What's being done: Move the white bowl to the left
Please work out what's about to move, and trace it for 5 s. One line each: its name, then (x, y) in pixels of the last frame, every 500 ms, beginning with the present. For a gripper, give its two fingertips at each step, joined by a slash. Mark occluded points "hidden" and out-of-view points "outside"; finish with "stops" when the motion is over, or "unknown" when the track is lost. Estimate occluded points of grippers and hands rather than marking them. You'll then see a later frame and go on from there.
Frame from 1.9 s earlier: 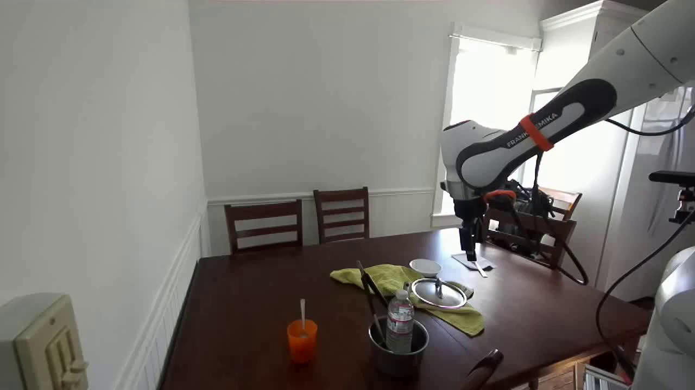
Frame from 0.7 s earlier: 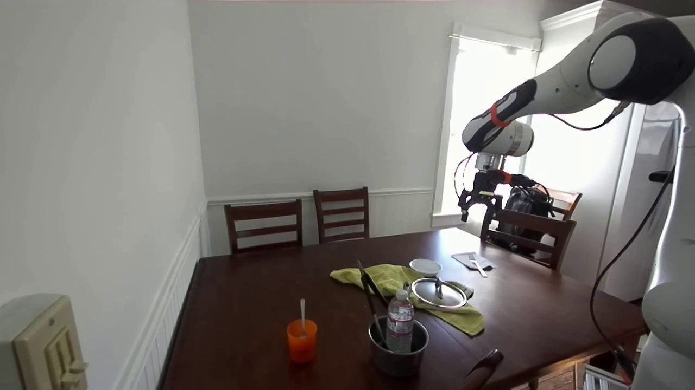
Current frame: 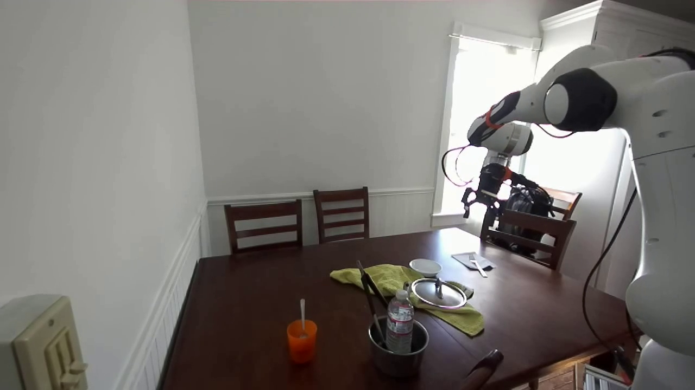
gripper: (491, 226)/(468, 219) (482, 225)/(460, 221) (480, 216)/(458, 212) (479, 216)/(458, 212) (465, 224)/(447, 219) (453, 250)/(438, 242) (457, 255)/(442, 245) (456, 259)/(441, 247) (452, 266)/(441, 257) (447, 268)/(435, 260) (443, 273)/(435, 267)

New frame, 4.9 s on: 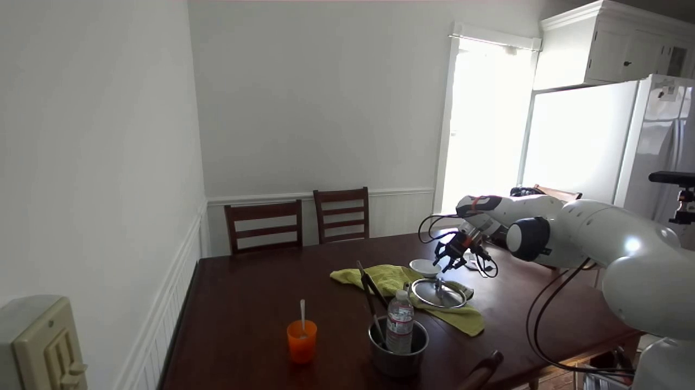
white bowl: (425, 268) (425, 268) (423, 260) (418, 242) (402, 246) (400, 250) (371, 249) (340, 249) (329, 272) (316, 289) (295, 316)
gripper: (444, 273)/(435, 266) (442, 272)/(440, 271) (440, 258)/(439, 257) (433, 243)/(432, 243) (412, 246)/(412, 245) (414, 249)/(413, 248) (383, 246)/(382, 245) (351, 242)/(351, 242) (329, 267)/(328, 267) (330, 273)/(330, 273) (302, 300)/(301, 300)

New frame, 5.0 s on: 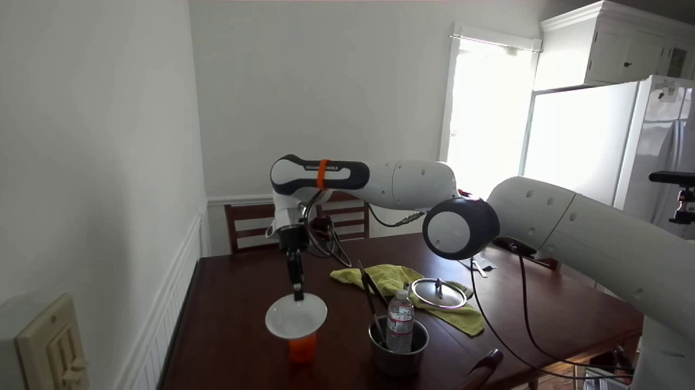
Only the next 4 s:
white bowl: (295, 316) (312, 345) (323, 342) (323, 341) (316, 354) (307, 369) (300, 382) stops
white plastic utensil: hidden hidden hidden hidden hidden hidden (307, 321) (317, 322) (327, 323)
gripper: (302, 300)/(301, 300) (310, 331)/(310, 332) (317, 324)/(318, 324) (315, 322)/(316, 322) (294, 345)/(294, 345) (285, 367)/(286, 367) (293, 362)/(293, 363) (297, 348)/(302, 350) (290, 344)/(300, 348)

